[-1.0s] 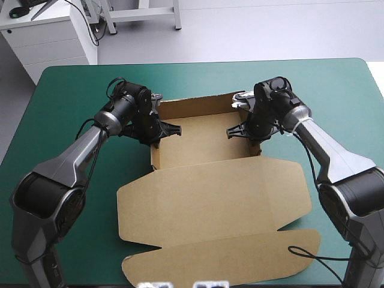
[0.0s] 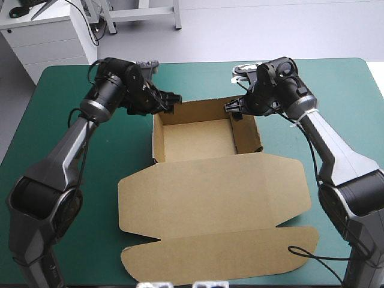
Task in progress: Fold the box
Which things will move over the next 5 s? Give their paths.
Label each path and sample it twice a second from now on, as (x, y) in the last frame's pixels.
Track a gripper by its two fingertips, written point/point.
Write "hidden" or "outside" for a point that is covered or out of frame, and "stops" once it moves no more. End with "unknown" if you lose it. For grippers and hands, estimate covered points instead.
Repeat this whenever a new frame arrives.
brown cardboard box: (216, 193) (216, 193) (216, 192) (220, 189) (223, 185) (248, 167) (308, 132) (321, 147) (323, 156) stops
left gripper: (138, 112)/(169, 112) (120, 93)/(147, 97) (90, 142)/(106, 164) (82, 170)/(96, 201) (74, 198)/(87, 238) (68, 220)/(80, 265) (69, 226)/(81, 269) (71, 229)/(82, 271) (73, 231)/(83, 273) (73, 232)/(83, 275) (72, 236)/(82, 277)
right gripper: (236, 118)/(266, 114) (240, 114)/(269, 110) (242, 141)/(270, 135) (247, 136)/(266, 132) (251, 130)/(262, 128) (284, 118)/(289, 117) (365, 101)/(369, 101) (382, 116)/(383, 117) (374, 125)/(383, 128) (356, 104)/(377, 108) (310, 76)/(332, 66)

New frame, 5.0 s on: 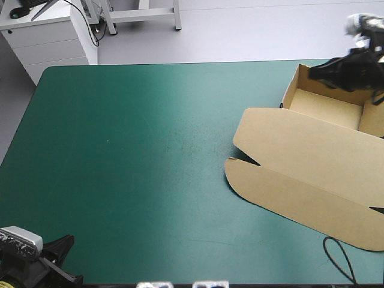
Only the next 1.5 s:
left gripper: (72, 236)/(82, 277) (72, 235)/(82, 277) (74, 229)/(83, 276) (77, 226)/(85, 278)
right gripper: (310, 76)/(332, 66) (283, 167)/(288, 128) (310, 249)/(319, 194) (308, 271)/(318, 217)

